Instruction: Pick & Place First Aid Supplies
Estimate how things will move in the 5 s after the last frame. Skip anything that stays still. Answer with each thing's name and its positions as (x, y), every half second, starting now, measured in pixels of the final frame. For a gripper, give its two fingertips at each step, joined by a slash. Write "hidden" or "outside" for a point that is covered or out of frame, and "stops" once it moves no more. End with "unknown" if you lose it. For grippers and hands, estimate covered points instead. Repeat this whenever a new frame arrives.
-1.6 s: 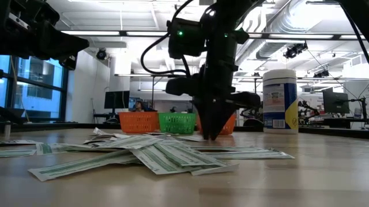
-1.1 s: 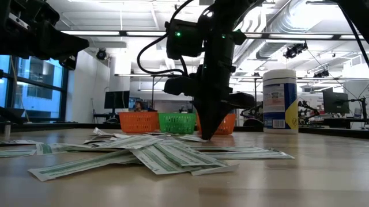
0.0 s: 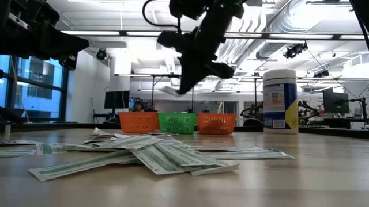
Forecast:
small wrapped bandage: (171, 91) (175, 95) (179, 99) (182, 105) (182, 110) (181, 111) hidden hidden hidden hidden hidden
robot's right gripper: (182, 93)/(182, 93) (181, 84)/(181, 84) (190, 94)/(190, 94) (188, 103)/(188, 103) (189, 109)/(189, 109) (187, 109)/(189, 110) (178, 95)/(178, 97) (180, 110)/(173, 108) (171, 131)/(166, 127) (172, 136)/(167, 132) (171, 135)/(170, 135)

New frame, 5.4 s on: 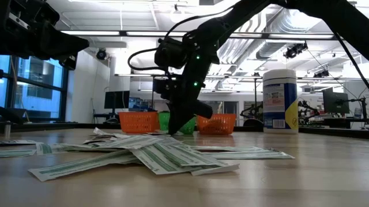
small wrapped bandage: (171, 133) (172, 135) (172, 135) (172, 135) (172, 135) (174, 133) (175, 132) (178, 124) (174, 108) (168, 95) (178, 105)
robot's right gripper: (173, 134)/(173, 134) (169, 113)/(169, 113) (173, 118)/(172, 116) (171, 130)/(168, 124) (175, 136)/(171, 132) (181, 141)/(180, 140) (184, 144)/(184, 144) (186, 127)/(186, 127) (179, 108)/(179, 108) (167, 94)/(167, 94) (181, 106)/(181, 106)

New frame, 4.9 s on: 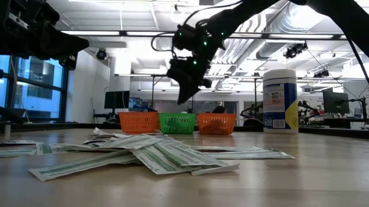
robot's right gripper: (179, 103)/(179, 103) (178, 107)/(180, 107) (174, 96)/(181, 99) (195, 93)/(208, 98) (218, 101)/(247, 107) (212, 130)/(247, 138) (223, 158)/(256, 160) (235, 172)/(257, 171) (247, 173)/(252, 172) (247, 175)/(248, 175) (246, 154)/(246, 154)

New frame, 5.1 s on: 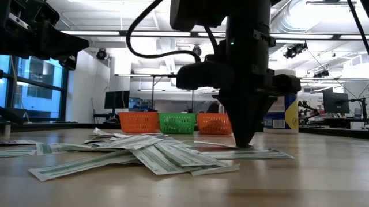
long wrapped bandage: (225, 145) (214, 120) (203, 95) (208, 95) (216, 102) (214, 117) hidden hidden hidden hidden hidden
robot's right gripper: (245, 147)/(245, 147) (228, 111)/(228, 111) (216, 86)/(216, 86) (223, 83)/(223, 83) (225, 99)/(225, 99) (219, 112)/(219, 112) (216, 114)/(216, 112) (216, 104)/(220, 100) (220, 81)/(234, 83) (231, 89)/(256, 96) (236, 122)/(274, 134)

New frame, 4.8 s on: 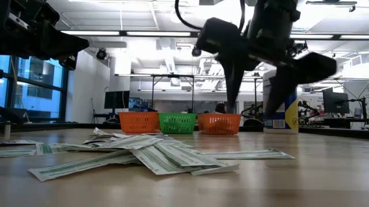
long wrapped bandage: (243, 155) (240, 155) (236, 156) (231, 156) (226, 157) (224, 157) (219, 157) (213, 156) (209, 154) (223, 143) (228, 102)
long wrapped bandage: (84, 164) (80, 164) (75, 164) (69, 164) (61, 164) (58, 164) (55, 164) (53, 164) (55, 164) stops
long wrapped bandage: (160, 159) (155, 160) (151, 160) (145, 161) (137, 161) (133, 162) (130, 162) (129, 161) (132, 161) stops
long wrapped bandage: (187, 155) (184, 155) (181, 156) (177, 156) (171, 157) (168, 157) stops
long wrapped bandage: (200, 163) (197, 164) (193, 164) (187, 166) (178, 167) (175, 167) (171, 168) (170, 167) (173, 166) stops
robot's right gripper: (233, 108)/(266, 118) (243, 140)/(283, 151) (240, 155)/(279, 167) (232, 155)/(266, 168) (240, 174)/(269, 181) (250, 178)/(272, 180) (255, 181)/(260, 176) (240, 179)/(245, 177) (243, 179)/(243, 179) (259, 146)/(259, 146) (243, 88)/(243, 88)

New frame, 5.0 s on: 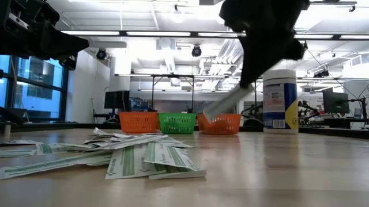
long wrapped bandage: (228, 102) (229, 86) (227, 101) (224, 106) (218, 116) (214, 117) hidden hidden hidden hidden hidden
robot's right gripper: (243, 88)/(243, 88) (240, 70)/(240, 70) (237, 94)/(237, 94) (233, 101)/(233, 101) (227, 118)/(227, 118) (222, 118)/(222, 118) (221, 114)/(227, 117) (215, 103)/(219, 105) (209, 96)/(209, 96) (193, 74)/(193, 74) (194, 65)/(194, 65)

